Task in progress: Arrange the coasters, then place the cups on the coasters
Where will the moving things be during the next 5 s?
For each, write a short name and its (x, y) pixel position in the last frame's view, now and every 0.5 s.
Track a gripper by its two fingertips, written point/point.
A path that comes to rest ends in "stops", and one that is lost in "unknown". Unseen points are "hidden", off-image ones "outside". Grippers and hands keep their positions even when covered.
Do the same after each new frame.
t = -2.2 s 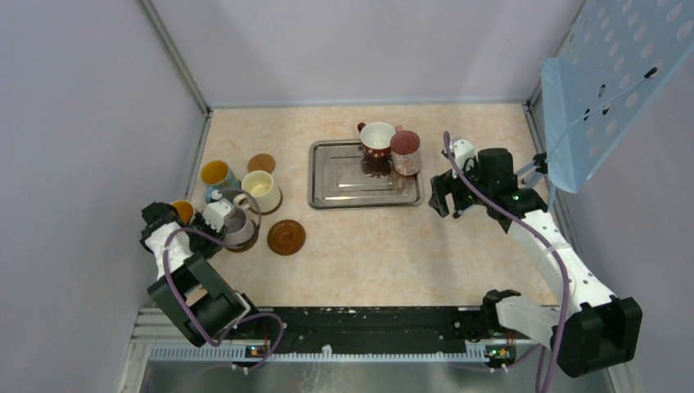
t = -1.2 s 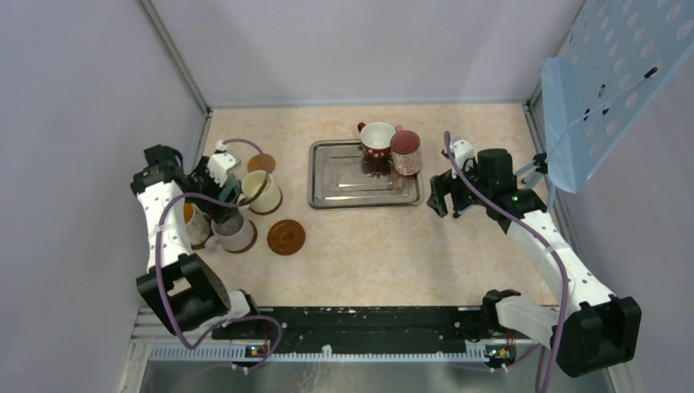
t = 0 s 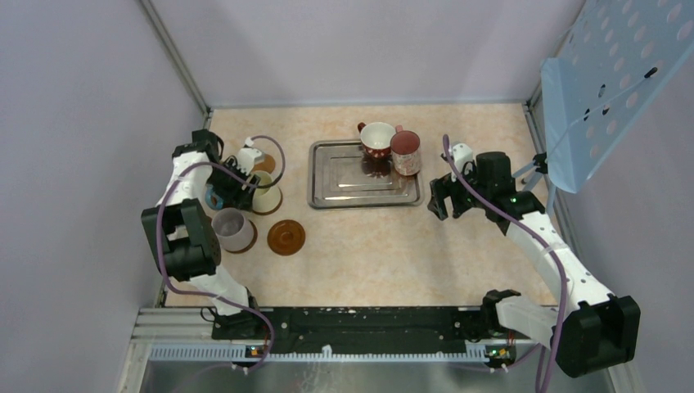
metal tray: (364, 174) (364, 174) (364, 174) (364, 174) (364, 174) (364, 174) (364, 174) (364, 174) (365, 175) (366, 179) (371, 189)
robot's left gripper: (238, 199)/(251, 209) (239, 199)/(256, 211) (281, 125)/(296, 147) (337, 135)/(348, 153) (326, 128)/(341, 142) (322, 122)/(338, 137) (330, 121)/(342, 136) (341, 128)/(351, 144) (333, 122)/(345, 138) (333, 124)/(344, 140) (345, 132)/(351, 151)
robot's right gripper: (429, 205)/(453, 192) (429, 205)/(453, 192) (425, 195)/(449, 182) (405, 207)/(421, 187) (382, 217)/(388, 199) (380, 215)/(383, 203) (395, 226)/(396, 221) (391, 220)/(393, 207) (379, 212)/(383, 198) (385, 214)/(386, 209) (395, 229)/(396, 217)

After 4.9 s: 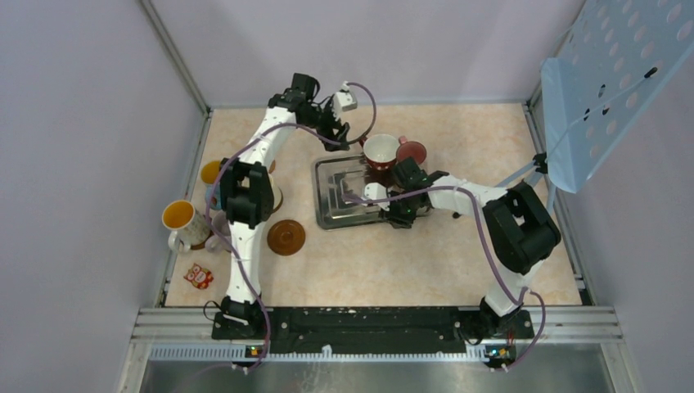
dark red cup with white interior: (380, 151) (380, 151) (380, 151) (381, 154) (383, 157) (384, 158) (383, 161) (372, 174) (364, 182) (365, 182) (357, 176)
robot's left gripper: (343, 130)/(350, 149) (353, 132)/(356, 155) (364, 138)/(362, 159) (362, 145)/(361, 154) (363, 140)/(360, 163) (372, 145)/(368, 164) (366, 157)/(364, 163) (346, 178)/(345, 181) (335, 182)/(337, 196) (342, 182)/(343, 194) (343, 188)/(344, 191)
robot's right gripper: (394, 228)/(395, 217) (397, 229)/(400, 209) (401, 233)/(405, 212) (406, 239)/(410, 217) (407, 241)/(411, 219) stops

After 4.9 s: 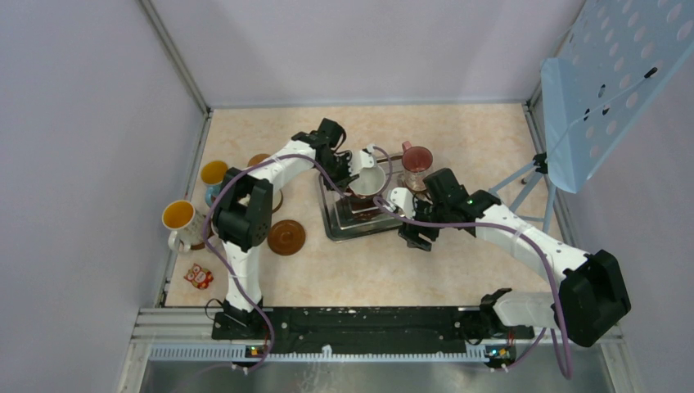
dark red cup with white interior: (368, 182) (322, 156) (276, 129) (259, 128) (256, 135) (257, 143) (258, 151) stops
robot's left gripper: (344, 188)/(345, 191) (332, 179)/(334, 181) (271, 140)/(274, 142) (241, 148)/(244, 150) (241, 156)/(244, 158) (246, 168)/(248, 169) (244, 168)/(247, 169) (243, 165)/(249, 169) (238, 157)/(251, 165) (230, 126)/(251, 141) (252, 121)/(273, 135)
robot's right gripper: (408, 245)/(412, 223) (407, 244)/(412, 222) (407, 243)/(412, 222) (407, 243)/(412, 222) (407, 243)/(411, 222) (407, 244)/(412, 222) (408, 245)/(412, 224) (408, 245)/(412, 223) (408, 245)/(412, 223) (397, 219)/(408, 198) (394, 148)/(417, 134)

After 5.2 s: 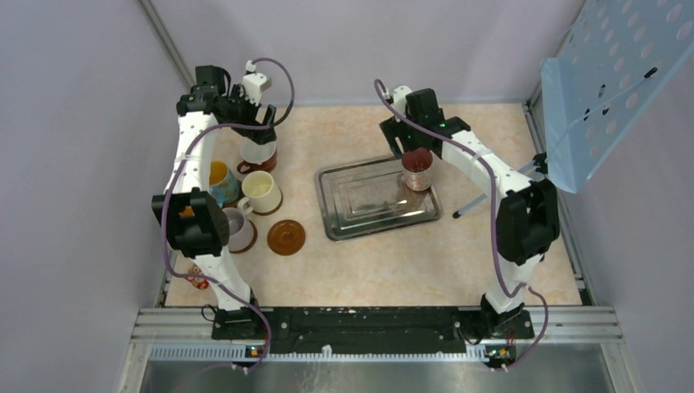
metal tray: (378, 196) (378, 196) (379, 196) (369, 203) (357, 211) stops
pink patterned mug: (418, 167) (418, 167) (419, 169) (401, 182) (380, 197) (371, 204) (370, 204) (370, 204) (374, 200) (380, 193) (348, 195)
robot's left gripper: (253, 124)/(275, 137) (252, 124)/(275, 136) (252, 126)/(275, 138) (252, 127)/(275, 138) (251, 129)/(275, 137) (255, 129)/(278, 138) (291, 164)/(302, 182) (352, 182)/(349, 206) (358, 198)/(356, 208) (365, 194)/(365, 199) (344, 184)/(346, 189)
robot's right gripper: (392, 148)/(413, 135) (397, 156)/(414, 144) (402, 152)/(411, 146) (396, 161)/(400, 157) (357, 187)/(359, 182) (343, 198)/(346, 185) (359, 153)/(372, 133) (401, 162)/(418, 150) (408, 165)/(427, 155) stops

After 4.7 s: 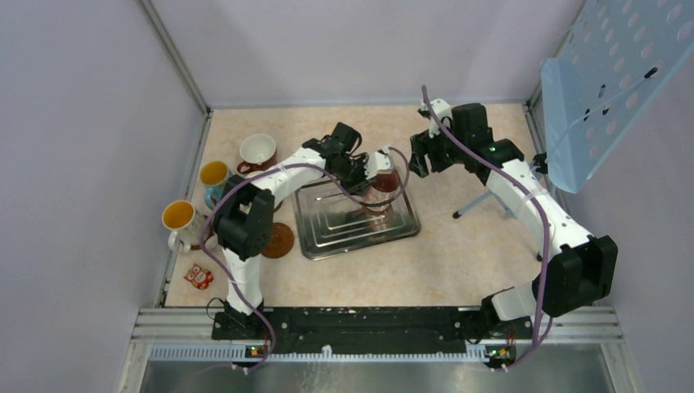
metal tray: (357, 212) (357, 212) (357, 212) (357, 212) (357, 212) (358, 212) (358, 212) (358, 212) (358, 212) (367, 203) (368, 202)
pink patterned mug: (382, 191) (322, 198) (277, 209) (274, 223) stops
robot's left gripper: (363, 189)/(364, 194) (311, 190)/(314, 195) (259, 220)/(263, 225) (256, 233)/(258, 238) (259, 236)/(261, 241) (257, 234)/(262, 244) (251, 212)/(263, 237) (275, 165)/(289, 190) (319, 169)/(328, 188) (333, 158)/(342, 172) (350, 155)/(359, 167)
robot's right gripper: (410, 166)/(428, 156) (408, 169)/(426, 158) (406, 174)/(423, 164) (406, 177)/(424, 167) (407, 177)/(424, 167) (407, 178)/(425, 168) (407, 183)/(424, 173) (402, 197)/(416, 186) (407, 205)/(419, 197) (416, 185)/(428, 178) (410, 161)/(426, 150)

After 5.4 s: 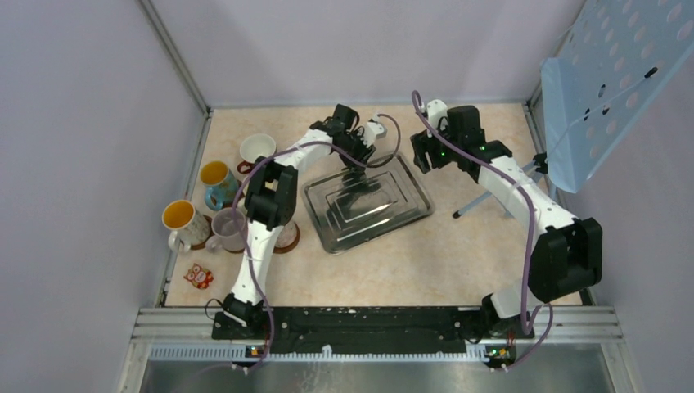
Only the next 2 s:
robot's left gripper: (358, 163)/(363, 170) (351, 168)/(351, 168) (334, 183)/(334, 183) (326, 191)/(329, 191) (320, 170)/(346, 171)

